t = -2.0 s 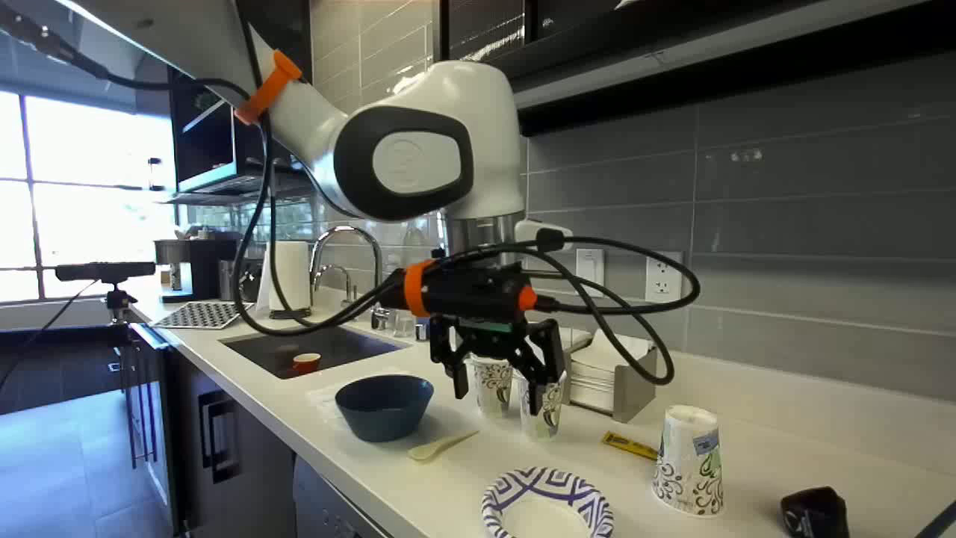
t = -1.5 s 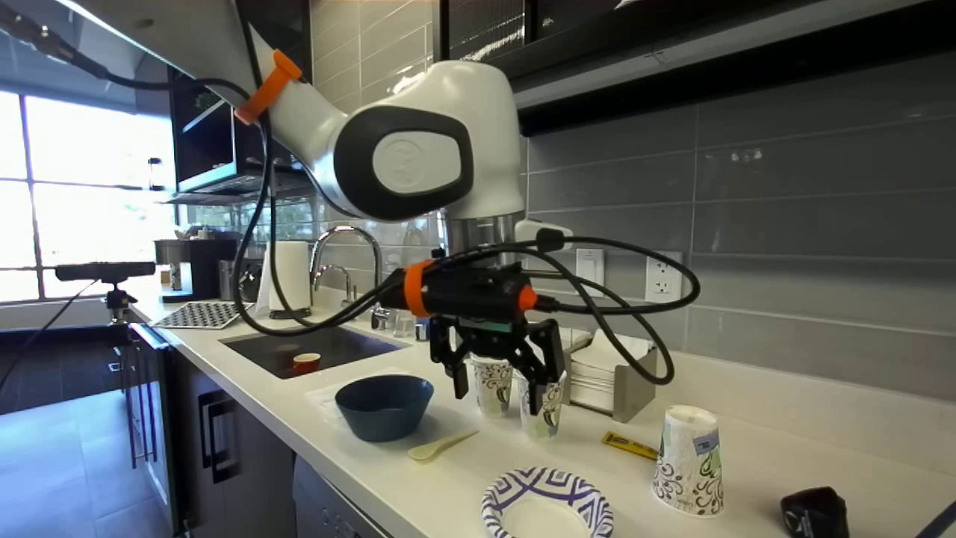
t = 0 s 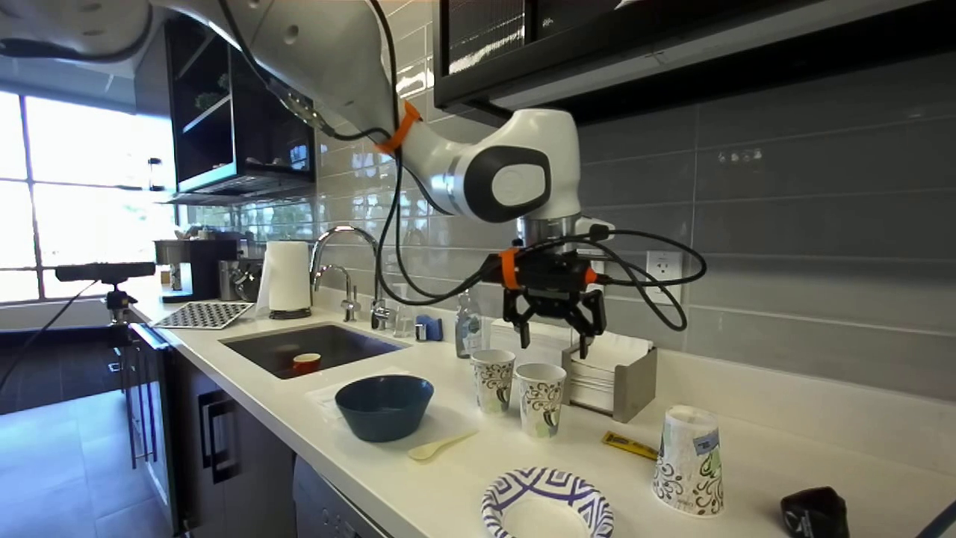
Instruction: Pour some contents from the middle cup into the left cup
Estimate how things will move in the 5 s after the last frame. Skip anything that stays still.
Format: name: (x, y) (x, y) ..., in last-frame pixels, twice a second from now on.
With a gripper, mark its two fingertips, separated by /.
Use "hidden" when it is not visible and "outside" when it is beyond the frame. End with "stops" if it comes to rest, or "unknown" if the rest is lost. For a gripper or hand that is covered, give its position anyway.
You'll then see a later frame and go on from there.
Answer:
patterned paper cup: (541, 400) (541, 400) (541, 400) (541, 400) (541, 400) (542, 400) (547, 401) (551, 394) (541, 354) (531, 320) (517, 312)
gripper: (581, 355)/(528, 347) (588, 362)/(535, 352) (586, 362)/(534, 352) (588, 370)/(538, 360) (592, 386)/(544, 374) (587, 396)/(553, 387) (574, 399)/(566, 396) (578, 391)/(576, 390) (577, 345)/(575, 345) (548, 308)/(546, 308) (534, 298)/(532, 298)

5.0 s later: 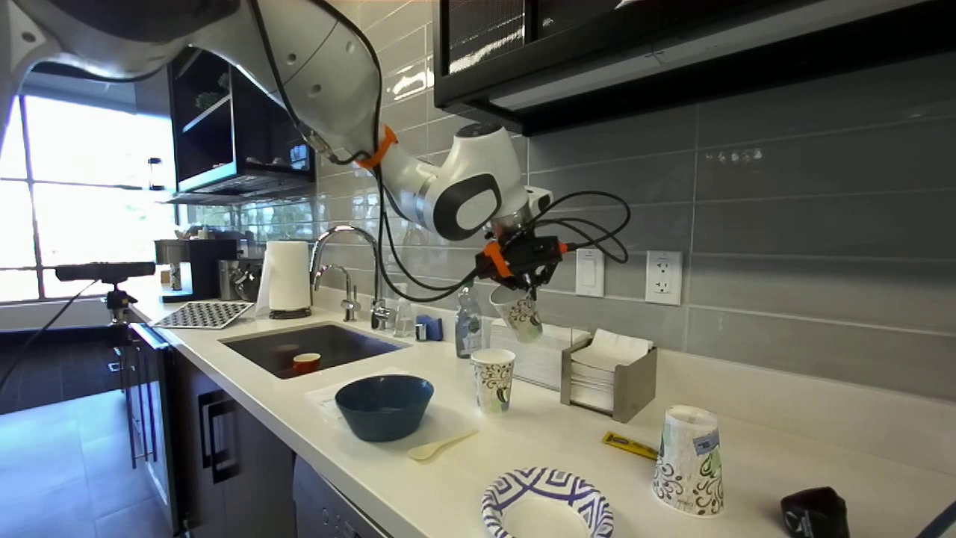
patterned paper cup: (517, 312) (510, 317) (503, 323) (501, 311) (498, 299) (498, 297) (499, 296) (497, 303) hidden hidden hidden
gripper: (534, 298)/(532, 298) (526, 301)/(523, 302) (517, 304)/(515, 305) (510, 289)/(508, 290) (499, 270)/(498, 272) (497, 271)/(496, 272) (498, 268)/(497, 269) (505, 283)/(503, 285) (502, 287)/(501, 288) stops

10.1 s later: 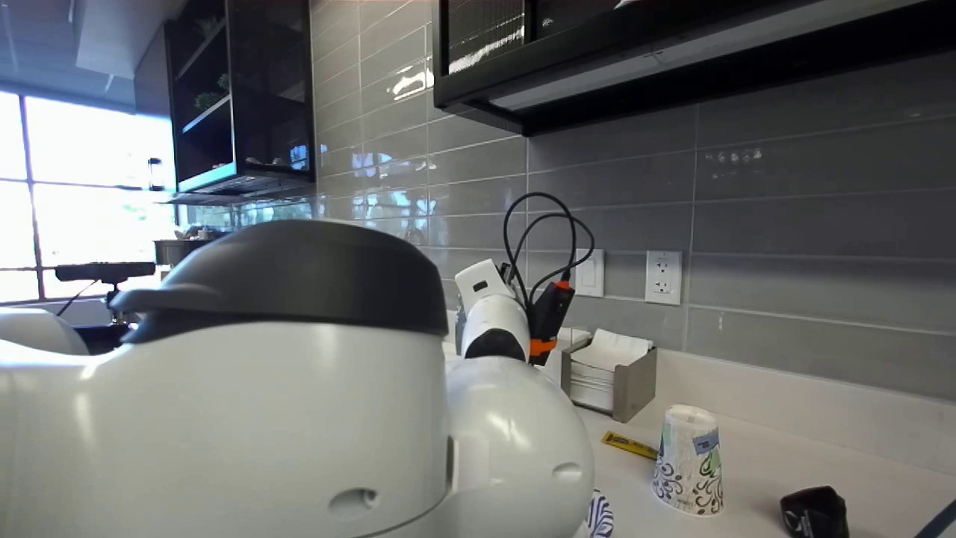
gripper: (497, 288)/(496, 290) (499, 288)/(498, 290) (499, 283)/(498, 285) (498, 283)/(497, 285) (504, 282)/(503, 284) (515, 268)/(514, 269) (533, 253)/(533, 254) (531, 248)/(530, 250) (536, 243)/(534, 245) (539, 241)/(538, 242) (547, 241)/(545, 242)

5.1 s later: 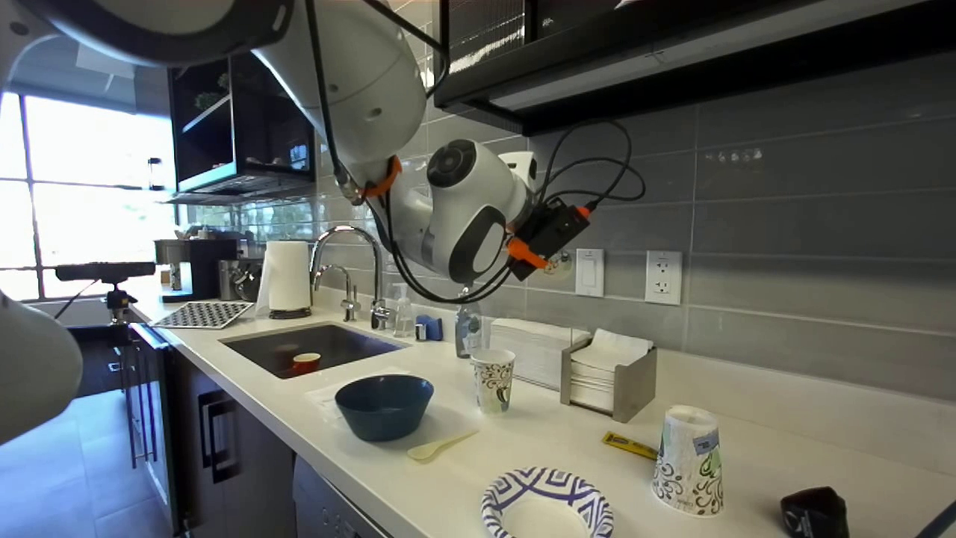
patterned paper cup: (547, 260) (558, 266) (544, 292) (536, 318) (532, 333) (528, 357) (524, 381) (520, 401) (519, 410) stops
gripper: (550, 240)/(549, 241) (568, 244)/(566, 246) (559, 271)/(556, 272) (558, 299)/(555, 300) (553, 318)/(551, 318) (547, 342)/(544, 342) (549, 371)/(546, 370) (543, 393)/(540, 392) (544, 402)/(535, 399) (563, 385)/(529, 374) (580, 335)/(530, 327)

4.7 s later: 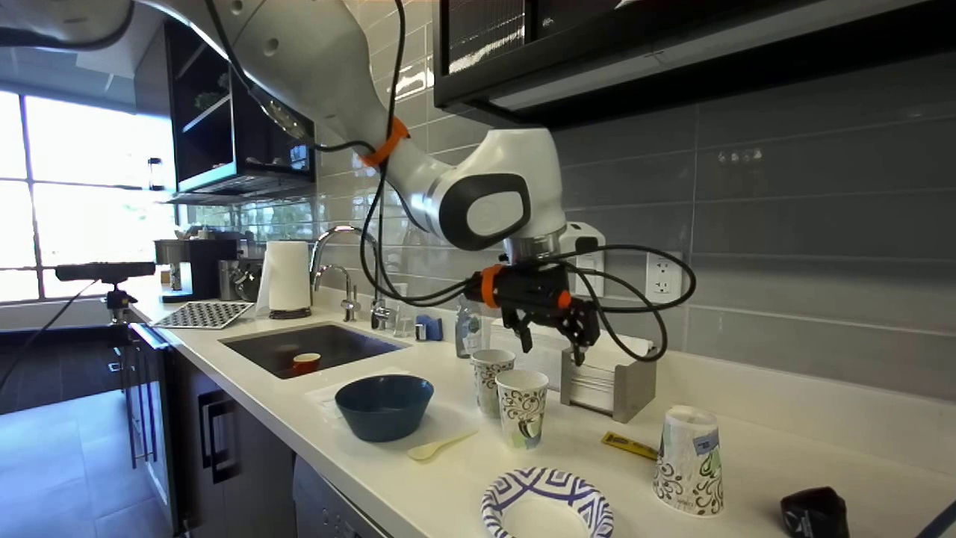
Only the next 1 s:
gripper: (577, 363)/(530, 352) (574, 317)/(525, 311) (558, 307)/(514, 299)

